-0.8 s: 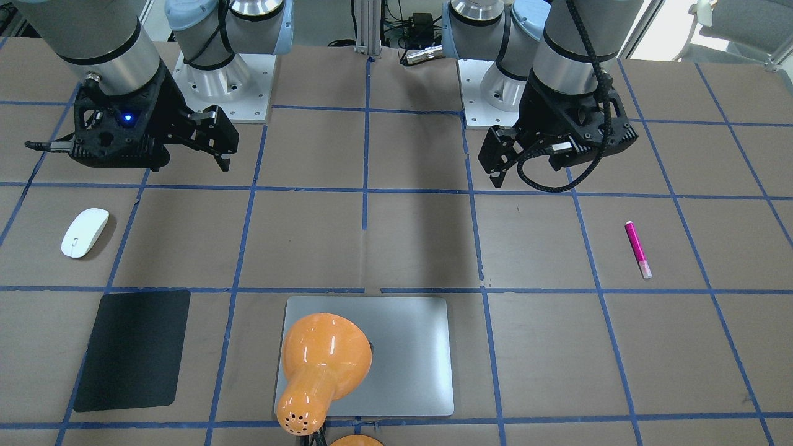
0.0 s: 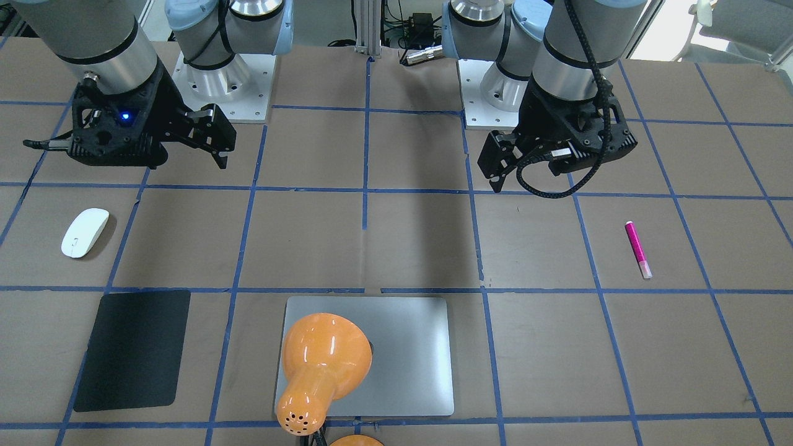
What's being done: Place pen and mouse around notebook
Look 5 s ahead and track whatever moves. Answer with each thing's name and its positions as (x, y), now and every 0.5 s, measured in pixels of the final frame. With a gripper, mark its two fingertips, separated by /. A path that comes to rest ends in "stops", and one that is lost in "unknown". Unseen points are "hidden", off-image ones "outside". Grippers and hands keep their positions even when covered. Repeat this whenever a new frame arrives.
white computer mouse: (85, 232) (85, 232) (85, 232) (85, 232) (85, 232) (85, 232) (84, 232) (78, 232) (73, 233) (85, 260) (109, 304)
pink pen: (638, 249) (638, 249) (638, 249) (638, 249) (638, 249) (638, 249) (638, 249) (639, 249) (640, 249) (625, 249) (601, 250)
robot's left gripper: (550, 172)/(496, 187) (553, 178)/(498, 189) (554, 178)/(498, 189) (569, 174)/(513, 184) (666, 200)/(615, 206) (657, 216)/(615, 219) (652, 220)/(616, 224) (658, 239)/(624, 242) (646, 248)/(625, 250) (638, 249)/(631, 250) (630, 247)/(623, 248)
robot's right gripper: (223, 164)/(160, 165) (217, 164)/(154, 166) (171, 185)/(110, 186) (103, 192)/(48, 191) (99, 222)/(50, 219) (106, 228)/(62, 224) (108, 228)/(64, 224) (105, 227)/(63, 223) (97, 226)/(68, 223) (64, 237)/(29, 234) (103, 315)/(66, 315)

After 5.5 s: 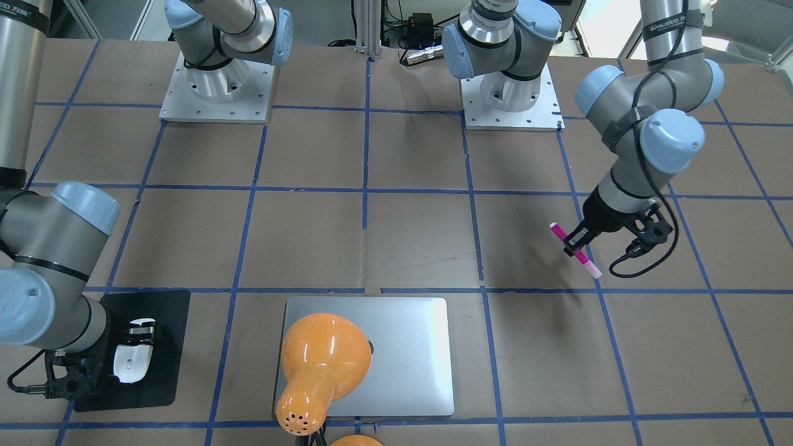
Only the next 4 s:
pink pen: (575, 250) (457, 243) (408, 238) (366, 232) (356, 233) stops
robot's left gripper: (574, 248)/(568, 252) (456, 243)/(453, 250) (370, 229)/(369, 236) (354, 225)/(353, 240) (382, 203)/(363, 239) (480, 162)/(436, 185) (552, 160)/(494, 163) (557, 167)/(499, 171) (560, 164)/(502, 168)
robot's right gripper: (154, 339)/(120, 342) (158, 341)/(109, 345) (161, 309)/(101, 314) (189, 235)/(125, 239) (221, 188)/(155, 196) (217, 185)/(151, 192) (213, 191)/(146, 196) stops

